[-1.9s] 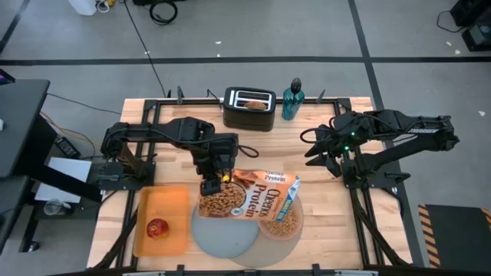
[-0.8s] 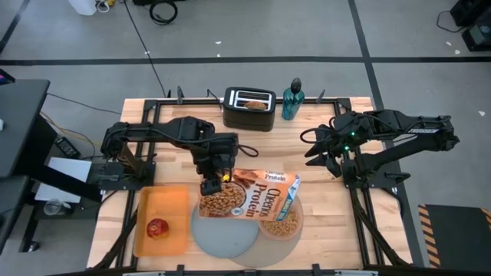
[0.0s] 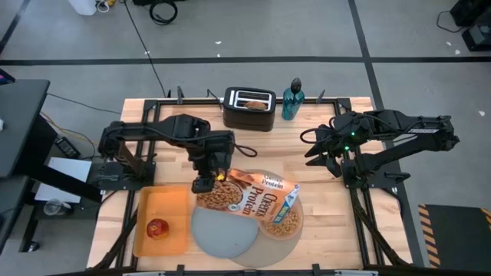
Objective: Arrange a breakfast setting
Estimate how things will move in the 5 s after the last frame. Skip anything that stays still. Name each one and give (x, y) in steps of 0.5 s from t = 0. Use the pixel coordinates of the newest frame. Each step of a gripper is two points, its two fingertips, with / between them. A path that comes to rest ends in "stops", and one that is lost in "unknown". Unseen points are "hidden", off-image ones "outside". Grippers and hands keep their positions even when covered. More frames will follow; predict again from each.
orange Cheerios cereal box: (245, 195) (248, 196) (251, 194) (249, 189) (246, 187) (242, 188) (239, 191) (242, 177) (244, 148) (217, 112) (203, 98)
robot's left gripper: (214, 177)/(213, 187) (217, 177)/(214, 187) (219, 178)/(217, 188) (216, 178)/(215, 188) (210, 179)/(209, 189) (207, 181)/(205, 191) (204, 177)/(200, 189) (212, 176)/(208, 187) (218, 163)/(216, 172) (211, 140)/(210, 149) (206, 129)/(206, 138)
robot's right gripper: (306, 165)/(305, 158) (307, 165)/(306, 157) (309, 164)/(308, 156) (309, 163)/(308, 156) (305, 159)/(304, 152) (300, 150)/(299, 143) (296, 127)/(295, 121) (294, 127)/(293, 121) (288, 119)/(288, 112) (294, 108)/(296, 100) (273, 112)/(275, 103)

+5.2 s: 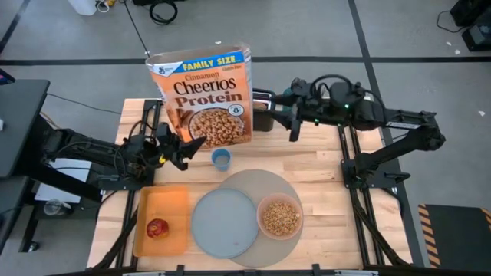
orange Cheerios cereal box: (204, 98) (201, 96) (199, 94) (230, 117) (230, 117) (226, 118) (231, 124) (234, 128) (232, 128) (208, 118) (184, 108)
robot's left gripper: (205, 129)/(205, 137) (206, 129)/(205, 138) (203, 125)/(203, 134) (214, 140)/(214, 150) (214, 141)/(214, 151) (214, 140)/(214, 150) (209, 136)/(209, 150) (208, 120)/(210, 134) (220, 124)/(220, 126) (196, 112)/(196, 112) (169, 108)/(169, 108)
robot's right gripper: (265, 110)/(268, 98) (247, 112)/(247, 98) (260, 101)/(260, 86) (271, 100)/(272, 84) (253, 107)/(253, 93) (248, 104)/(248, 103) (255, 112)/(255, 112) (257, 116)/(257, 115) (257, 116)/(257, 114) (277, 92)/(278, 81) (277, 99)/(279, 88)

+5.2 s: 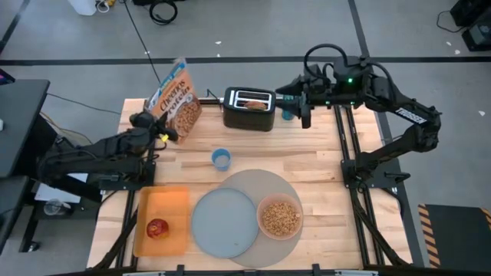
orange Cheerios cereal box: (174, 103) (164, 100) (154, 97) (152, 98) stops
robot's left gripper: (167, 111)/(167, 111) (153, 112)/(153, 112) (145, 109)/(145, 109) (151, 112)/(153, 112) (143, 107)/(154, 107) (125, 91)/(140, 92) (131, 70)/(142, 78) (187, 76)/(191, 85) (194, 84)/(197, 94) stops
robot's right gripper: (274, 104)/(276, 92) (273, 110)/(274, 99) (273, 112)/(274, 101) (273, 112)/(274, 100) (273, 112)/(274, 100) (272, 111)/(274, 99) (272, 108)/(273, 96) (258, 105)/(262, 95) (252, 109)/(254, 99) (256, 109)/(258, 99) (258, 107)/(259, 103)

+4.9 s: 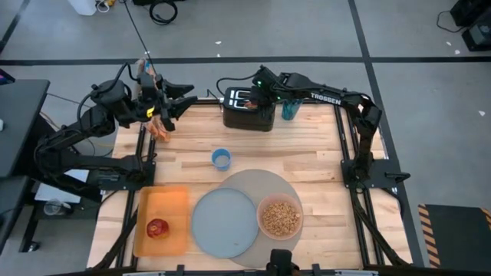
bagel half: (255, 107) (255, 104) (249, 121) (242, 179) (240, 204) (239, 218) (238, 224) stops
robot's left gripper: (195, 87)/(198, 97) (191, 83)/(194, 93) (188, 80)/(191, 90) (186, 78)/(189, 88) (184, 80)/(183, 92) (178, 104)/(172, 118) (174, 130)/(165, 141) (165, 167)/(159, 173) (161, 193)/(156, 202) (161, 214)/(156, 224) (151, 225)/(146, 234)
robot's right gripper: (258, 108)/(259, 103) (259, 102)/(260, 100) (258, 109)/(259, 107) (245, 170)/(244, 168) (240, 214)/(240, 212) (240, 219)/(240, 217) (239, 214)/(239, 209) (243, 189)/(244, 184) (257, 144)/(260, 137) (259, 135)/(262, 129) (259, 135)/(262, 128)

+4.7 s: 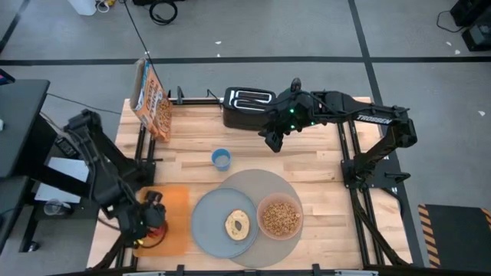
red apple: (157, 228) (157, 228) (157, 228) (156, 231) (167, 230) (192, 224) (205, 221) (208, 222) stops
robot's left gripper: (157, 223)/(153, 233) (150, 226)/(146, 235) (150, 227)/(148, 232) (149, 230)/(149, 230) (157, 229)/(157, 230) (186, 215)/(186, 216) (203, 217)/(203, 218) (204, 218)/(204, 219) (207, 219)/(207, 225) (215, 222)/(215, 232) (236, 180)/(238, 189)
robot's right gripper: (259, 134)/(262, 128) (259, 135)/(262, 129) (258, 134)/(261, 128) (258, 135)/(261, 129) (258, 135)/(261, 129) (263, 139)/(266, 133) (285, 131)/(287, 124) (297, 125)/(298, 118) (296, 127)/(297, 120) (296, 127)/(297, 119) (298, 107)/(301, 100)

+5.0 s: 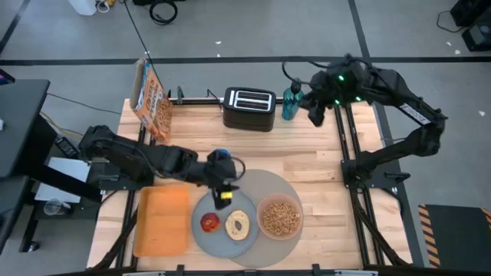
robot's left gripper: (236, 180)/(238, 189) (233, 152)/(235, 159) (225, 133)/(227, 138) (222, 128)/(224, 133) (221, 129)/(223, 134) (221, 129)/(223, 134) (222, 132)/(223, 137) stops
robot's right gripper: (298, 107)/(301, 100) (291, 91)/(295, 86) (291, 79)/(295, 76) (294, 77)/(299, 76) (292, 81)/(295, 80) (293, 86)/(294, 85) (291, 87)/(292, 87) (295, 84)/(296, 84) (295, 91)/(298, 87) (297, 93)/(300, 88) (297, 100)/(300, 95)

